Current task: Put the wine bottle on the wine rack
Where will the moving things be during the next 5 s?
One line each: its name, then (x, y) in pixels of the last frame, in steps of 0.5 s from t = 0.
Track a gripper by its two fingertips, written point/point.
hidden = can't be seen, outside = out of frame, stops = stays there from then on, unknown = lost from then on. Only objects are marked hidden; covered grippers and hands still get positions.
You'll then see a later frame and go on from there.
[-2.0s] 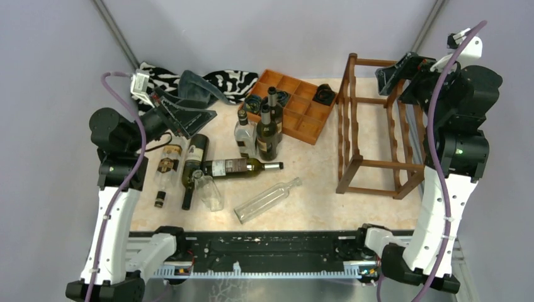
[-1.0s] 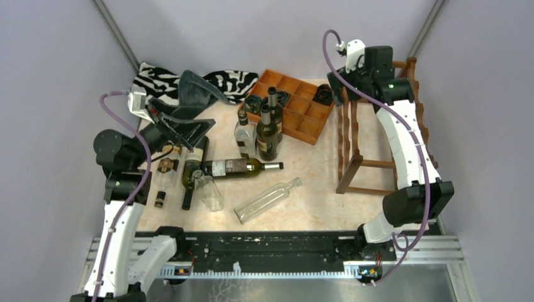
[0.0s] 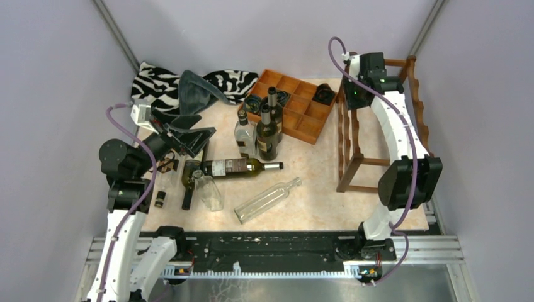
wooden wine rack: (381, 125) (382, 117) (374, 113) (365, 110) stops
orange compartment tray: (289, 106) (289, 106) (274, 107) (260, 108) stops
green wine bottle with silver neck: (239, 169) (239, 169) (239, 170) (239, 172) (238, 177) (238, 183) stops
dark green wine bottle: (273, 117) (273, 117) (266, 122) (258, 126) stops
zebra-striped and grey cloth: (190, 92) (190, 92) (185, 92) (179, 93) stops
robot's left gripper: (200, 116)/(213, 127) (199, 116)/(213, 127) (199, 116)/(213, 127) (199, 117)/(213, 128) (205, 114)/(216, 126) (253, 132)/(263, 147) (267, 172)/(277, 190) (269, 194)/(276, 214) (271, 196)/(276, 216) (270, 191)/(276, 210) (270, 197)/(275, 212)
robot's right gripper: (347, 107)/(354, 105) (350, 98)/(356, 96) (341, 96)/(346, 94) (329, 101)/(334, 98) (321, 89)/(341, 73) (311, 162)/(308, 133) (313, 194)/(308, 166) (314, 196)/(311, 169) stops

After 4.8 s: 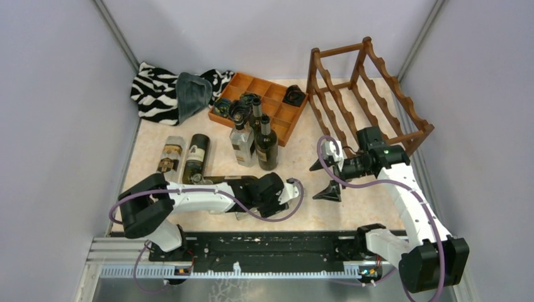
long clear glass wine bottle: (268, 204) (271, 206) (275, 196) (280, 166) (287, 134) (294, 119) (295, 118) (292, 122) (291, 129) (294, 157) (298, 177)
robot's left gripper: (269, 196)/(274, 210) (272, 200)/(277, 215) (278, 191)/(284, 207) (281, 159)/(291, 171) (287, 126)/(297, 136) (297, 108)/(307, 120) (299, 106)/(309, 118) (282, 112)/(296, 128) (269, 137)/(283, 152) (260, 153)/(271, 172) (248, 178)/(258, 188)
robot's right gripper: (313, 196)/(310, 170) (313, 196)/(310, 170) (315, 183)/(314, 156) (314, 159)/(317, 133) (304, 162)/(301, 139) (294, 157)/(289, 140) (293, 156)/(287, 144) (296, 161)/(293, 149) (299, 163)/(299, 151) (307, 185)/(307, 171) (317, 198)/(316, 182)

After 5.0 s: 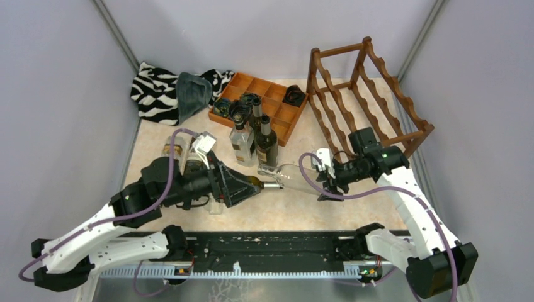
long clear glass wine bottle: (299, 179) (299, 193) (297, 196) (296, 198) (295, 199) (294, 202) (295, 206) (297, 205) (299, 200) (302, 198) (304, 200)
robot's left gripper: (249, 179)/(260, 189) (257, 194)/(271, 200) (266, 203)/(278, 206) (268, 210)/(276, 212) (273, 213)/(276, 214) (272, 214)/(275, 216) (268, 216)/(272, 217) (271, 212)/(275, 212) (274, 208)/(277, 208) (274, 206)/(277, 205) (272, 212)/(278, 210)
robot's right gripper: (318, 198)/(317, 182) (323, 203)/(319, 187) (321, 204)/(315, 189) (318, 200)/(312, 185) (318, 201)/(311, 186) (317, 205)/(309, 184) (311, 200)/(307, 172) (307, 202)/(303, 175) (296, 210)/(290, 187) (294, 208)/(290, 194) (300, 213)/(294, 198)

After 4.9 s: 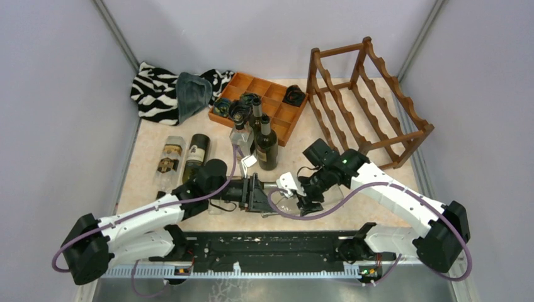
long clear glass wine bottle: (305, 200) (301, 200) (298, 199) (296, 198) (296, 201) (299, 202) (304, 200) (309, 197) (312, 179) (311, 174) (310, 173)
robot's left gripper: (272, 211)/(277, 209) (274, 215)/(279, 214) (271, 215)/(276, 214) (270, 215)/(275, 214) (270, 215)/(273, 215) (269, 215)/(273, 215) (273, 211)/(276, 211) (279, 206)/(282, 207) (284, 193)/(287, 194) stops
robot's right gripper: (300, 213)/(294, 199) (296, 211)/(290, 196) (294, 210)/(287, 196) (291, 210)/(284, 195) (292, 211)/(285, 196) (294, 215)/(284, 191) (297, 210)/(288, 186) (312, 191)/(307, 162) (328, 134)/(343, 113) (333, 120)/(349, 109) (342, 117)/(352, 110)

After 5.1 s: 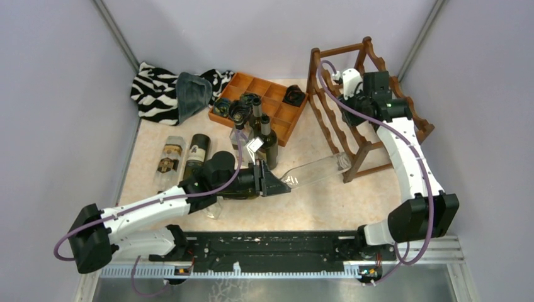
long clear glass wine bottle: (310, 173) (314, 175) (320, 179) (319, 181) (318, 182) (320, 188) (323, 190) (329, 189) (338, 187) (344, 186) (350, 184)
wooden wine rack: (365, 109) (370, 114) (375, 122) (372, 125) (368, 128) stops
robot's left gripper: (287, 188)/(290, 189) (290, 192)/(294, 193) (296, 195)/(300, 196) (298, 195)/(302, 197) (296, 198)/(300, 199) (299, 205)/(304, 206) (303, 207)/(308, 207) (312, 203)/(317, 204) (319, 204)/(323, 205) (325, 201)/(330, 203) (334, 198)/(339, 200)
robot's right gripper: (345, 118)/(349, 116) (354, 124)/(357, 123) (360, 134)/(364, 132) (358, 145)/(361, 144) (353, 143)/(356, 141) (353, 143)/(356, 141) stops

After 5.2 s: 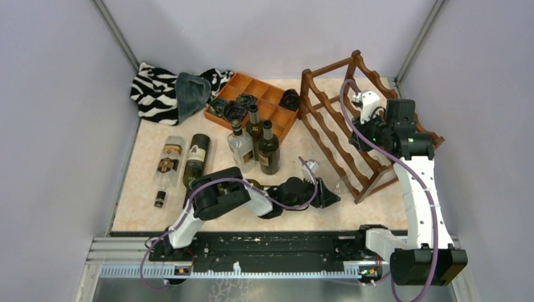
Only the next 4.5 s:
long clear glass wine bottle: (352, 183) (357, 179) (360, 174) (362, 172) (365, 172) stops
robot's left gripper: (335, 197)/(340, 199) (339, 191)/(343, 193) (339, 188)/(342, 190) (343, 185)/(347, 187) (345, 185)/(349, 186) (347, 184)/(351, 186) (345, 184)/(349, 186) (348, 184)/(351, 185) stops

